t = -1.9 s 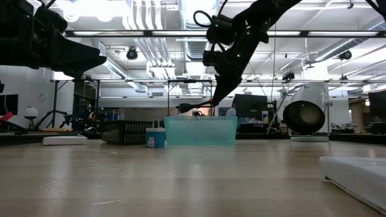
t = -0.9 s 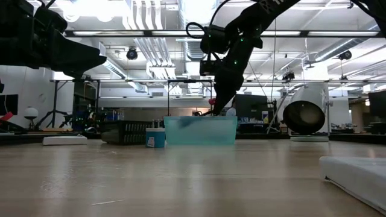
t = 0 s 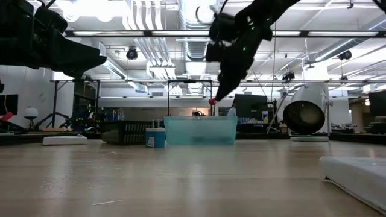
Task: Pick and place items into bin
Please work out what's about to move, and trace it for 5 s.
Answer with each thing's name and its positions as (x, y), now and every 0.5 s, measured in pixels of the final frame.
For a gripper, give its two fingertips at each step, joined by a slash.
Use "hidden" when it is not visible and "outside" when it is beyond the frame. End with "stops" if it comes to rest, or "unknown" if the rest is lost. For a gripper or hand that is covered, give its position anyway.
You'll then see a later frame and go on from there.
robot's left gripper: (104, 65)/(98, 61) (104, 65)/(98, 61) (104, 65)/(98, 61) (104, 65)/(98, 61) (105, 63)/(99, 58) (105, 60)/(101, 52) (108, 62)/(104, 53) (117, 77)/(115, 66) (134, 90)/(139, 81) (140, 93)/(150, 87) (144, 108)/(155, 105)
robot's right gripper: (216, 98)/(215, 101) (229, 59)/(228, 61) (260, 53)/(259, 55) (275, 37)/(273, 40) (274, 40)/(272, 41) (273, 41)/(272, 42) (273, 41)/(272, 42) (273, 42)/(272, 43) (272, 45)/(272, 46) (272, 46)/(272, 47) (272, 48)/(272, 48)

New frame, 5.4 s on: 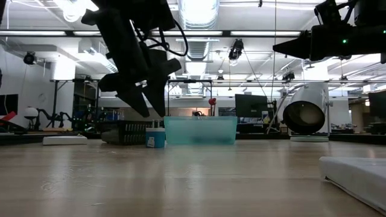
blue and white plug adapter: (155, 137) (157, 138) (158, 138) (162, 139) (162, 139) (162, 139) (162, 139) (165, 139) (171, 139) (177, 139) (176, 139)
robot's left gripper: (145, 109)/(156, 107) (145, 112)/(157, 110) (143, 126)/(156, 125) (145, 123)/(157, 123) (152, 118)/(160, 120) (163, 113)/(154, 120) (163, 119)/(149, 128) (166, 130)/(151, 139) (167, 129)/(158, 136) (171, 130)/(165, 136) (169, 138)/(163, 142)

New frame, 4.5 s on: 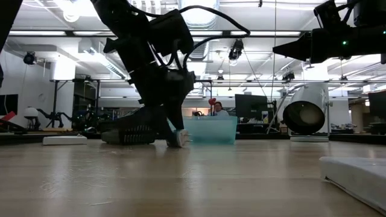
blue and white plug adapter: (177, 139) (176, 139) (174, 140) (171, 134) (167, 125) (153, 113) (139, 100) (136, 109) (134, 117) hidden hidden
robot's left gripper: (171, 130)/(165, 136) (169, 138)/(163, 142) (165, 140)/(159, 141) (166, 137)/(160, 137) (166, 113)/(160, 113) (151, 101)/(148, 100) (135, 94)/(136, 95) (129, 104)/(133, 104) (128, 109)/(132, 109) (127, 109)/(133, 109) (133, 105)/(139, 102)

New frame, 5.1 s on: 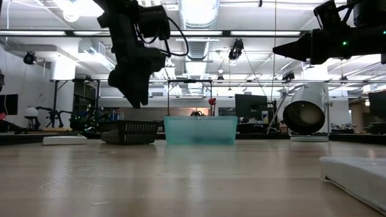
robot's left gripper: (134, 102)/(139, 99) (98, 93)/(104, 84) outside/(14, 45) outside outside outside outside outside outside outside outside

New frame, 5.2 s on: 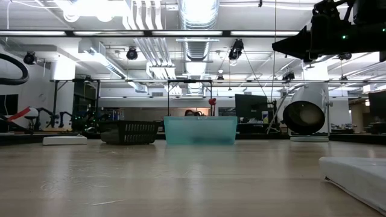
black charger block: hidden hidden hidden hidden hidden (57, 125) (88, 118) (126, 108) (163, 98) (146, 107) (139, 114)
robot's left gripper: outside outside outside outside outside (53, 111)/(50, 110) (111, 113)/(111, 115) (153, 90)/(153, 90) (159, 94)/(160, 94) (142, 100)/(144, 101) (134, 108)/(135, 109)

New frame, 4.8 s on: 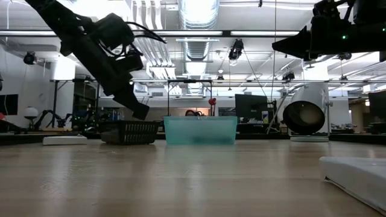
robot's left gripper: (136, 106)/(137, 107) (131, 110)/(132, 111) (130, 109)/(133, 110) (113, 94)/(124, 91) (75, 102)/(91, 101) (73, 113)/(89, 113) (73, 120)/(87, 120) (71, 127)/(85, 128) (75, 133)/(89, 133) (60, 132)/(75, 135) (65, 133)/(79, 136)

